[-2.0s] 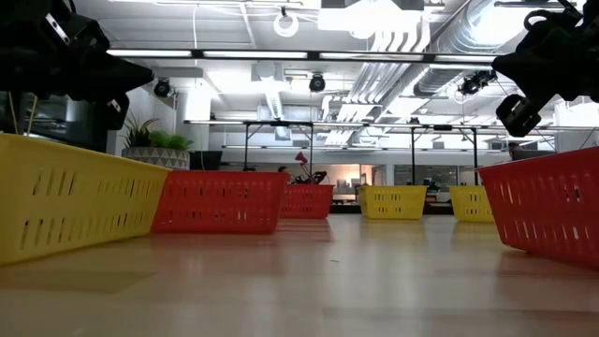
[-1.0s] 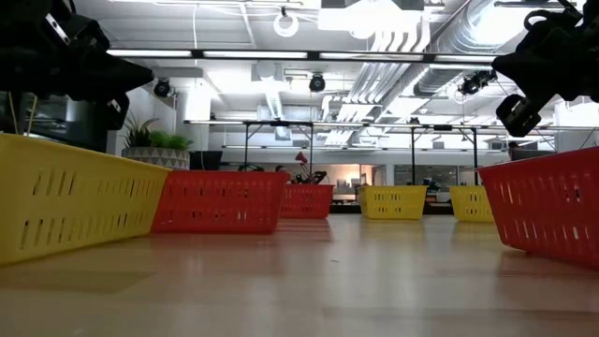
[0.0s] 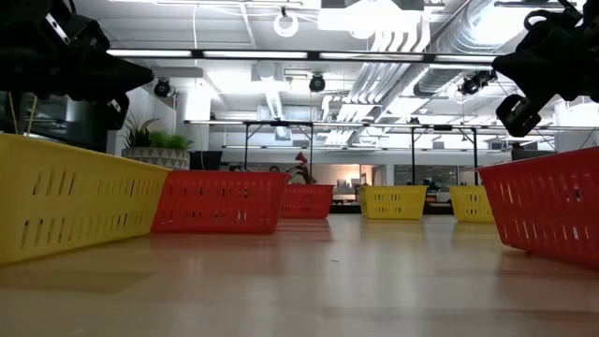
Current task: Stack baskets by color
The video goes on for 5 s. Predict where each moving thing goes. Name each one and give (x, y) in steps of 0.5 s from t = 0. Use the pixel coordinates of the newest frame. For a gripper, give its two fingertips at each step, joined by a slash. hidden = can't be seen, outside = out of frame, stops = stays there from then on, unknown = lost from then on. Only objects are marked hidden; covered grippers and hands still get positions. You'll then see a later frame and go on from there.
robot's left gripper: (152, 77)/(152, 77) (152, 77)/(152, 77) (152, 77)/(152, 77) (152, 77)/(152, 77) (155, 77)/(155, 77) (177, 41)/(176, 39) (159, 103)/(157, 93) (83, 138)/(93, 131) (122, 130)/(114, 122) (134, 150)/(123, 147) (215, 140)/(212, 142)

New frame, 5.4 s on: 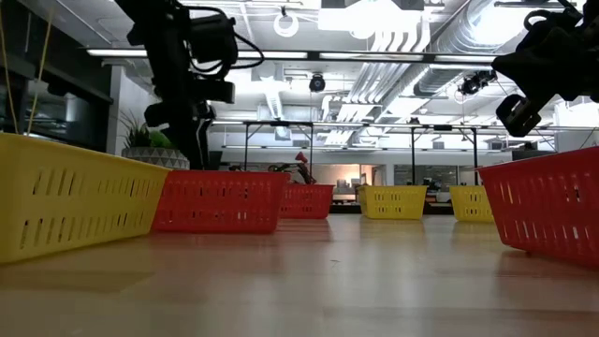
black slotted basket: hidden hidden hidden (168, 167) (131, 129) (99, 103) (88, 122) (78, 140) (72, 156) (73, 168) (74, 181)
robot's left gripper: (205, 163)/(199, 167) (192, 190)/(184, 195) (191, 197)/(187, 200) (168, 161)/(168, 161) (141, 99)/(141, 99) (67, 80)/(67, 80) (34, 105)/(34, 105) (60, 117)/(60, 117) (74, 146)/(74, 146) (99, 148)/(99, 148) (102, 148)/(95, 148)

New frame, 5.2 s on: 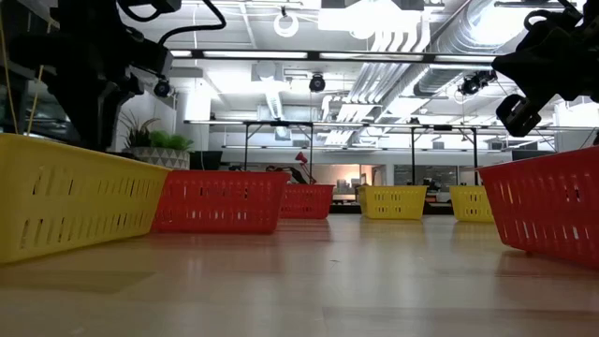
robot's left gripper: (108, 146)/(96, 147) (149, 132)/(144, 129) (141, 131)/(141, 131) (132, 124)/(132, 124) (124, 152)/(124, 152) (126, 149)/(126, 149) (121, 169)/(121, 169) (151, 141)/(151, 141) (216, 46)/(216, 46) (225, 26)/(225, 26) (209, 20)/(209, 20)

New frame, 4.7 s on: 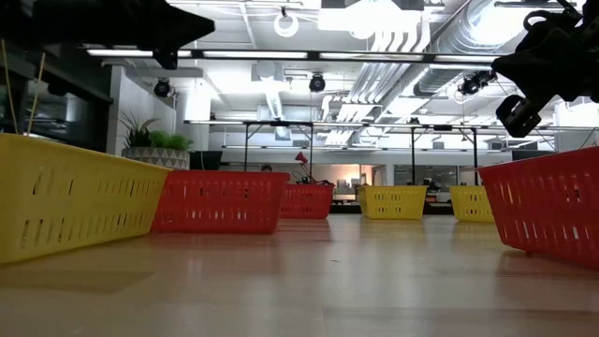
red plastic basket: (552, 205) (552, 205) (552, 205) (552, 205) (552, 205) (552, 205) (552, 205) (550, 205) (546, 205) (541, 205) (524, 205)
robot's left gripper: (214, 28)/(214, 28) (205, 20)/(205, 20) (206, 26)/(206, 26) (200, 26)/(200, 26) (199, 30)/(199, 30) stops
robot's right gripper: (493, 68)/(493, 68) (468, 72)/(468, 72) outside outside outside (408, 11)/(406, 19) outside outside outside outside outside

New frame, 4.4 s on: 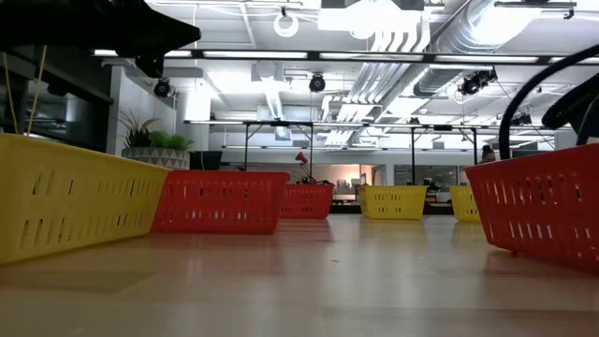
black slotted basket: hidden hidden hidden (335, 59) (248, 94) (255, 98) (259, 99) (259, 99) (261, 96) (235, 35) (202, 31)
red plastic basket: (544, 205) (527, 205) (511, 206) (498, 206) stops
robot's left gripper: (200, 34)/(200, 34) (200, 31)/(200, 31) (200, 31)/(200, 31) (200, 23)/(200, 23) outside (213, 11)/(213, 6) (227, 53)/(238, 65) (233, 69)/(240, 78) (236, 71)/(236, 71) (207, 22)/(207, 22) (179, 15)/(179, 15)
robot's right gripper: outside outside (505, 46)/(505, 46) (354, 49)/(354, 49) (269, 84)/(269, 84) (281, 88)/(281, 88) (293, 88)/(293, 88) (292, 88)/(292, 88) (292, 73)/(298, 74) (347, 47)/(362, 50) (372, 67)/(388, 74)

